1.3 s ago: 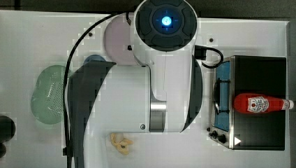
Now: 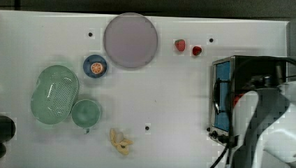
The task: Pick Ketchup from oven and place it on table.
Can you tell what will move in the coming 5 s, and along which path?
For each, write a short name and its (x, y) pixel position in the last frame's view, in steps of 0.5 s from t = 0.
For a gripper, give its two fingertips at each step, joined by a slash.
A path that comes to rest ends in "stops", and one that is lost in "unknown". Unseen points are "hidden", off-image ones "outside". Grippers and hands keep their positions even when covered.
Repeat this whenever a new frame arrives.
red ketchup bottle: (262, 103) hidden hidden hidden hidden hidden hidden hidden (171, 87) hidden hidden
gripper: (265, 116)/(260, 88) (269, 121)/(270, 95) (254, 114)/(254, 90) (263, 109)/(265, 93) (260, 115)/(257, 96) (189, 72)/(177, 52) (159, 84)/(147, 70) (164, 96)/(155, 84) (166, 103)/(155, 90) (162, 78)/(149, 60) (167, 55)/(147, 29)

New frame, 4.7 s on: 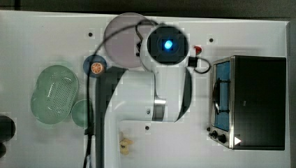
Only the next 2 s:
gripper: (161, 73)/(146, 53) (170, 60)/(148, 32) (180, 81)/(162, 56) (173, 79)/(153, 53) (183, 86)/(166, 60)

